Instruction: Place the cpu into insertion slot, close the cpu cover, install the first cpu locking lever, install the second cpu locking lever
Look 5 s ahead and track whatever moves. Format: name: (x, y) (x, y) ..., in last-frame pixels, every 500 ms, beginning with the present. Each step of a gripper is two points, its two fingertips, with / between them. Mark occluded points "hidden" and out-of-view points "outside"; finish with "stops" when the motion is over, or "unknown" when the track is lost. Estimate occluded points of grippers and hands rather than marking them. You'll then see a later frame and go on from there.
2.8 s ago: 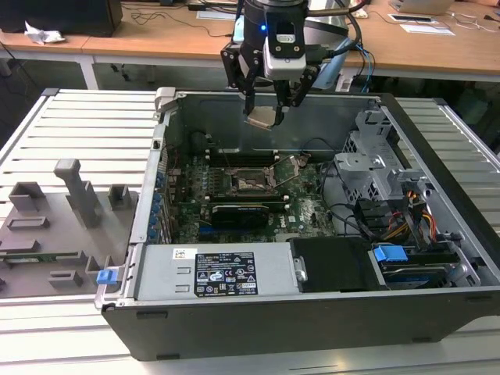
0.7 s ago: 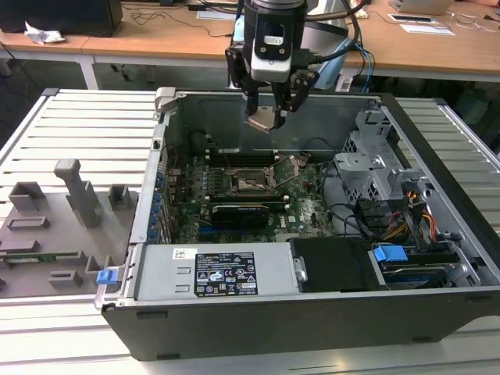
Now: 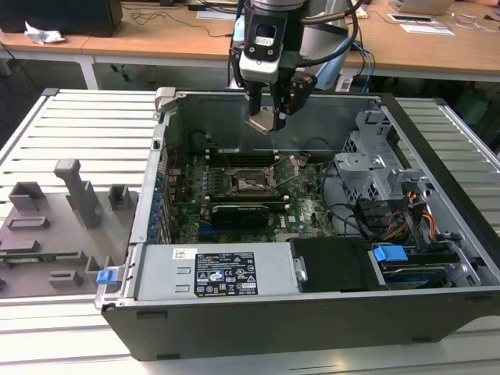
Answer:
silver square CPU: (264, 121) (264, 122) (264, 123) (264, 123) (264, 127) (263, 131) (262, 137) (261, 140) (261, 143) (261, 146) (261, 149)
gripper: (276, 130)/(256, 117) (276, 130)/(256, 118) (276, 132)/(256, 119) (276, 133)/(257, 120) (275, 136)/(258, 122) (274, 141)/(258, 126) (273, 146)/(258, 131) (272, 150)/(257, 136) (272, 153)/(259, 138) (270, 157)/(260, 141) (269, 159)/(262, 143)

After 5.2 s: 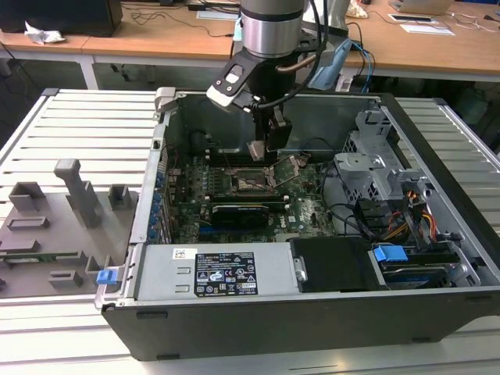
silver square CPU: (261, 150) (261, 153) (261, 155) (260, 158) (260, 161) (260, 163) (260, 163) (259, 165) (258, 167) stops
gripper: (269, 160)/(262, 144) (269, 163)/(262, 146) (268, 166)/(261, 149) (267, 169)/(261, 153) (266, 174)/(262, 157) (265, 176)/(262, 159) (265, 176)/(262, 159) (265, 176)/(262, 160) (263, 179)/(261, 162) stops

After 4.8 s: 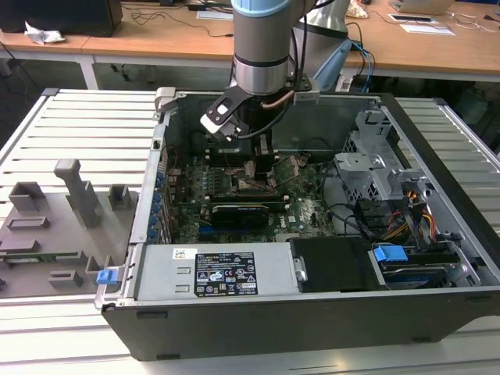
silver square CPU: (256, 169) (255, 170) (253, 171) (252, 173) (251, 175) (251, 176) stops
gripper: (260, 180)/(258, 164) (259, 181)/(256, 164) (256, 182)/(254, 166) (254, 184)/(252, 168) (254, 186)/(252, 170) (253, 187)/(252, 171) (253, 189)/(251, 173) stops

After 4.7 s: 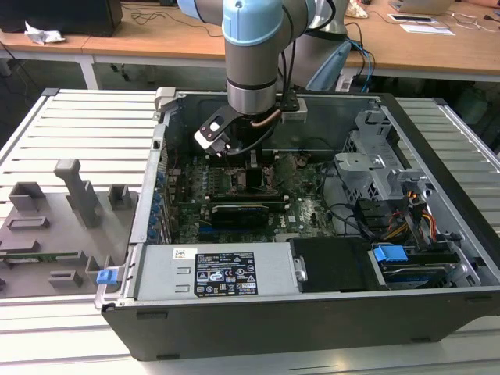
gripper: (253, 193)/(251, 172) (252, 192)/(251, 172) (252, 190)/(251, 170) (252, 190)/(251, 170) (252, 188)/(251, 168) (253, 186)/(251, 168) (252, 180)/(252, 175) (252, 177)/(252, 176) (252, 175)/(252, 175) (253, 172)/(253, 172) (253, 170)/(253, 170)

